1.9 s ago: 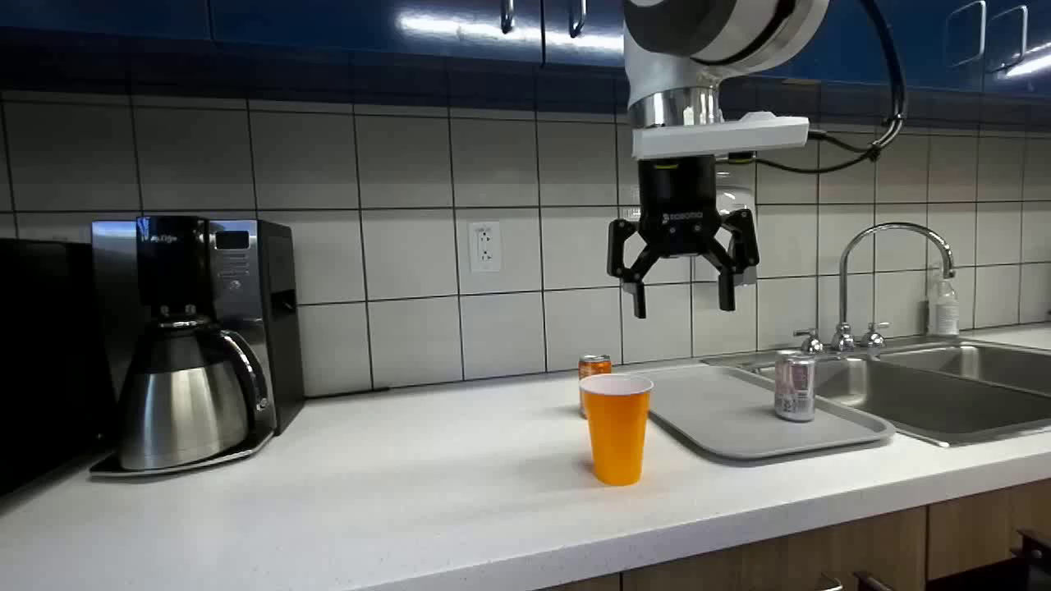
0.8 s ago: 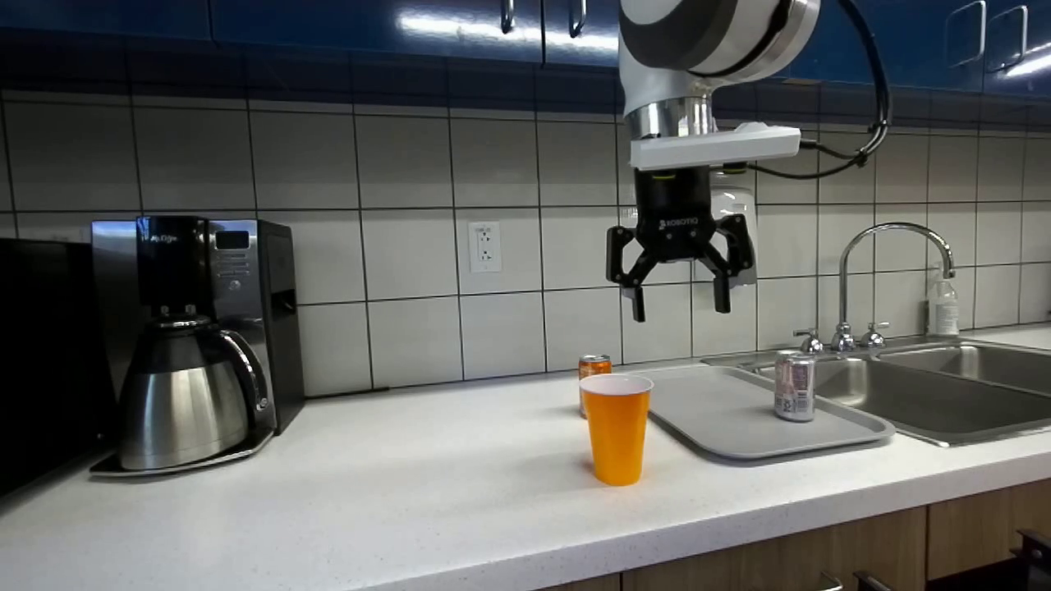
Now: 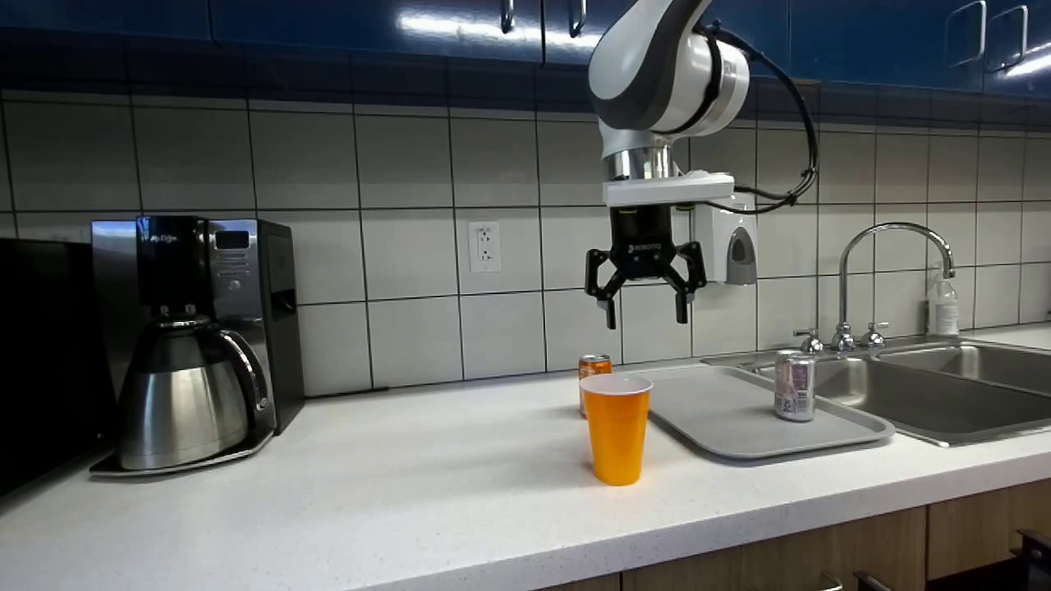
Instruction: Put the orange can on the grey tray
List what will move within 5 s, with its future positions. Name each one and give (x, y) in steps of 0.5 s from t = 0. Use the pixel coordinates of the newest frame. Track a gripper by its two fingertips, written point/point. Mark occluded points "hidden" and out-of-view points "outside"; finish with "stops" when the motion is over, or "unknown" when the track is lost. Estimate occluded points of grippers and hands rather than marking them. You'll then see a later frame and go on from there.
gripper: (679, 322)/(615, 328) (654, 335)/(597, 338) (640, 340)/(588, 343) (636, 335)/(588, 340) (628, 344)/(582, 349) (621, 353)/(576, 358) (620, 357)/(576, 363) (619, 365)/(575, 371) (611, 368)/(568, 374) (614, 371)/(571, 379) (619, 376)/(576, 385)

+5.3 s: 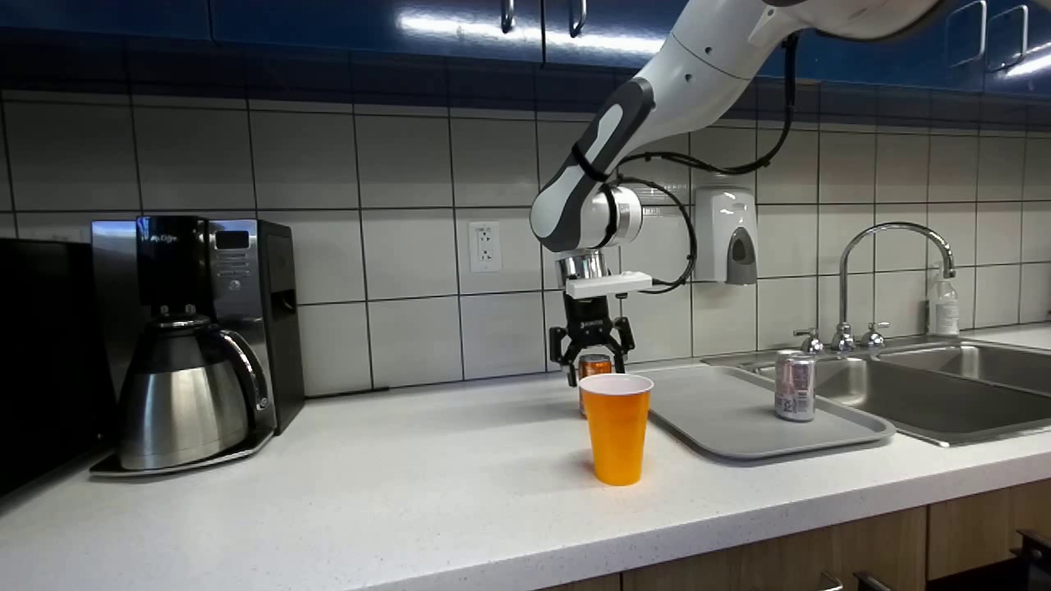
orange can: (596, 387) (596, 387) (602, 381) (617, 364) (632, 347) (653, 346) (680, 362) (700, 375) (709, 384) (713, 391) (714, 394)
gripper: (619, 377)/(577, 386) (620, 374)/(578, 383) (613, 380)/(585, 387) (613, 373)/(584, 380) (634, 342)/(604, 348) (685, 334)/(654, 339) (708, 354)/(675, 359) (722, 371)/(687, 376) (729, 376)/(694, 382) (734, 383)/(698, 389) (742, 375)/(688, 384)

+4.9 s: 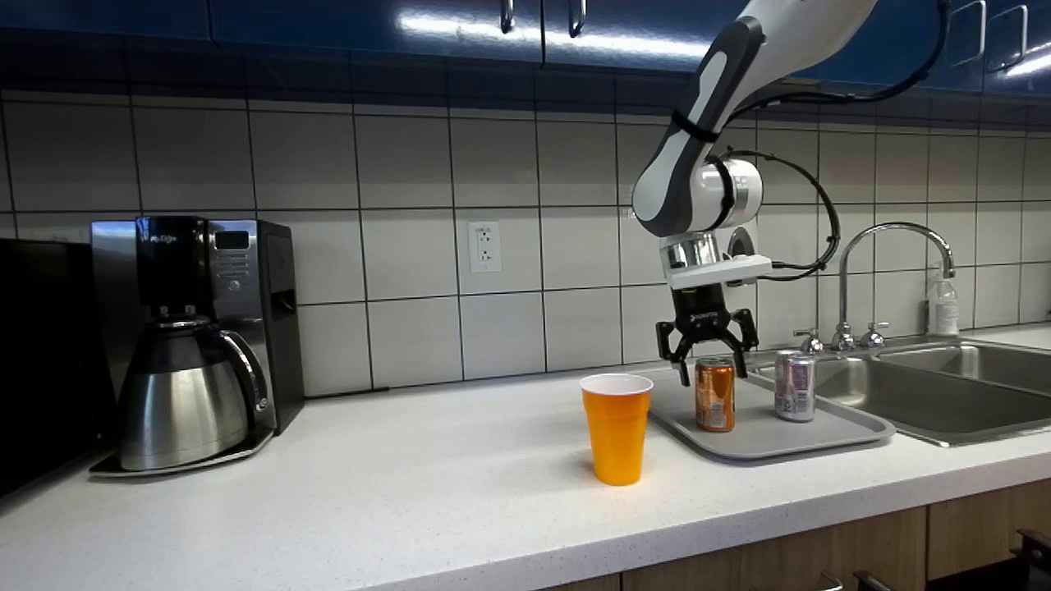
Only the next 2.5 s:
gripper: (740, 377)/(690, 386) (741, 360)/(688, 368) (762, 335)/(705, 344) (786, 350)/(723, 362) (810, 347)/(742, 361) (810, 344)/(741, 358)

